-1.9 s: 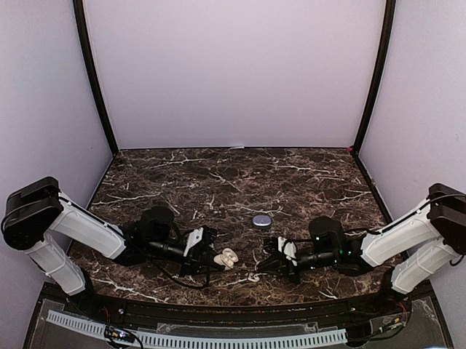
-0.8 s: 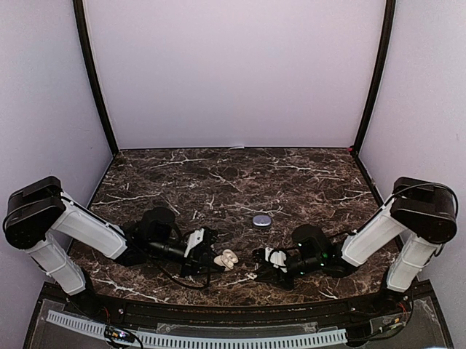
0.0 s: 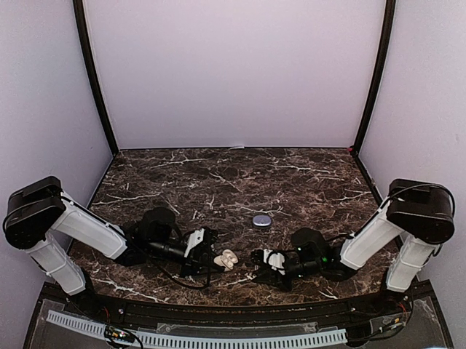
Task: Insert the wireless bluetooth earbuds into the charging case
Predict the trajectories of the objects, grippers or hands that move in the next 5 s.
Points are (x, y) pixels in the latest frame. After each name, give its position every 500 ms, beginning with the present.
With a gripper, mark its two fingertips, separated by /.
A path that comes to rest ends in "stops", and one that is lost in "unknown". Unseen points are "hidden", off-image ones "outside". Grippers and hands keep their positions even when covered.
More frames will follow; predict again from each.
white earbud charging case: (226, 260) (227, 260) (229, 263) (233, 267) (233, 267) (234, 268) (235, 270) (237, 273) stops
white wireless earbud: (252, 276) (252, 273) (251, 269) (246, 264) (243, 264) (241, 264) (240, 266) stops
robot's left gripper: (223, 263)/(222, 269) (223, 263)/(222, 269) (225, 264)/(224, 271) (230, 268)/(229, 275) (232, 268)/(231, 275) (232, 269)/(231, 276) (233, 271)/(232, 277) (234, 274)/(233, 281) stops
robot's right gripper: (253, 281)/(253, 276) (256, 278)/(256, 274) (253, 271)/(253, 267) (246, 268)/(246, 264) (243, 271)/(242, 267) (242, 268)/(241, 265) (241, 270)/(241, 266) (242, 272)/(241, 266) (240, 271)/(238, 265) (238, 272)/(237, 266) (240, 273)/(238, 261)

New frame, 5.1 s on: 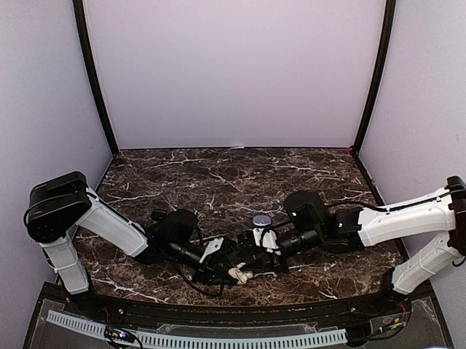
white earbud charging case: (240, 274) (238, 271) (240, 262) (241, 259) (241, 261) (240, 265) (240, 270) (241, 273) stops
white wireless earbud: (240, 268) (237, 270) (240, 261) (240, 259) (240, 261) (239, 265) (239, 270) (240, 273) stops
robot's left gripper: (237, 276)/(235, 282) (235, 274)/(233, 280) (238, 265)/(237, 272) (238, 262)/(238, 269) (240, 264)/(239, 270) (239, 267)/(238, 273) (239, 269)/(237, 276) (237, 274)/(235, 280) stops
robot's right gripper: (241, 270)/(238, 258) (252, 266)/(249, 241) (261, 223)/(276, 201) (246, 249)/(252, 235) (248, 263)/(247, 247) (245, 266)/(241, 253) (241, 262)/(240, 258) (242, 266)/(240, 260) (243, 269)/(239, 256) (242, 271)/(238, 260) (240, 269)/(238, 264)

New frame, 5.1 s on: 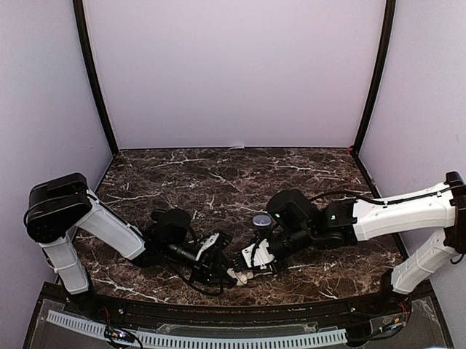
white earbud charging case: (240, 276) (240, 277) (240, 278) (240, 279) (240, 280) (240, 282) (240, 281) (242, 275) (244, 268) (247, 220) (239, 188)
white wireless earbud: (240, 276) (239, 277) (239, 278) (239, 279) (239, 280) hidden hidden hidden (244, 267) (246, 221) (238, 191)
robot's left gripper: (237, 277)/(235, 282) (237, 278)/(234, 283) (237, 279)/(234, 285) (237, 280)/(234, 285) (237, 281)/(234, 286) (238, 279)/(235, 284) (236, 287)/(232, 292) (235, 290)/(231, 293) (240, 280)/(236, 284) (244, 223)/(246, 231) (234, 188)/(239, 194)
robot's right gripper: (240, 270)/(238, 264) (241, 273)/(236, 262) (241, 274)/(236, 265) (240, 274)/(237, 266) (240, 274)/(236, 267) (241, 273)/(238, 266) (239, 279)/(235, 272) (238, 281)/(231, 270) (245, 277)/(239, 262) (249, 205)/(259, 192) (243, 191)/(257, 185)

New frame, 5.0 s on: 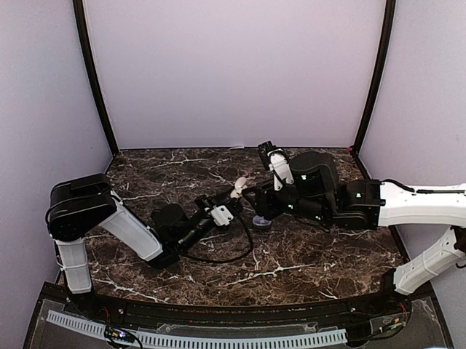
robot's left gripper: (234, 188)/(239, 194) (236, 190)/(241, 196) (238, 193)/(242, 200) (238, 193)/(242, 200) (238, 194)/(243, 201) (238, 195)/(243, 201) (238, 195)/(243, 201) (238, 194)/(243, 200) (235, 196)/(240, 203) stops
robot's right gripper: (243, 191)/(257, 185) (239, 189)/(258, 184) (243, 189)/(254, 186) (238, 199)/(248, 197) (240, 201)/(252, 197) (243, 199)/(254, 195) (247, 202)/(256, 199) (251, 200)/(260, 197) (257, 207)/(265, 202) (247, 208)/(263, 199) (237, 206)/(261, 192)

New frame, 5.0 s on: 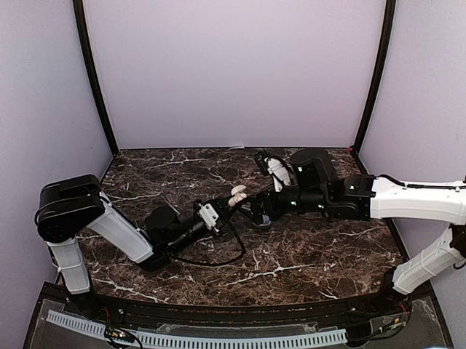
white earbud charging case: (237, 196) (237, 197) (236, 197) (237, 197) (239, 199) (240, 202) (241, 206) (236, 212) (222, 202) (216, 208) (217, 219)
white wireless earbud: (240, 198) hidden hidden hidden (240, 202) (242, 204) (243, 208) hidden hidden hidden hidden
robot's left gripper: (235, 197)/(239, 204) (234, 199)/(239, 205) (234, 198)/(238, 205) (235, 200)/(239, 207) (238, 202)/(242, 209) (238, 203)/(242, 211) (240, 208)/(242, 216) (234, 210)/(237, 218) (215, 205)/(218, 209) (214, 208)/(217, 209) (213, 228)/(218, 227)
robot's right gripper: (237, 206)/(261, 192) (236, 199)/(259, 188) (238, 199)/(261, 188) (237, 201)/(263, 189) (249, 197)/(270, 187) (251, 192)/(268, 185) (241, 187)/(241, 187) (242, 202)/(242, 202) (265, 184)/(265, 184) (283, 190)/(283, 190) (292, 195)/(292, 195)

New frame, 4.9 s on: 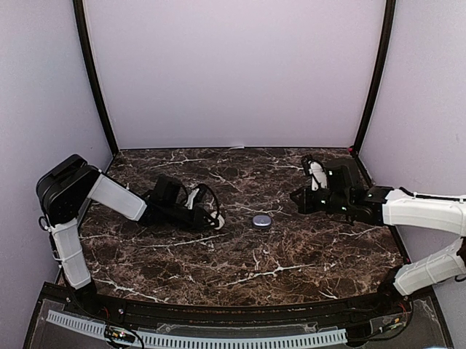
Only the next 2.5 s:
robot's left gripper: (213, 225)/(217, 225) (202, 221)/(218, 220) (153, 182)/(176, 188) (103, 187)/(128, 187) stops
robot's right gripper: (291, 195)/(292, 195) (294, 187)/(296, 187) (314, 177)/(341, 172) (340, 189)/(366, 184) (354, 183)/(375, 182) (346, 180)/(370, 179)

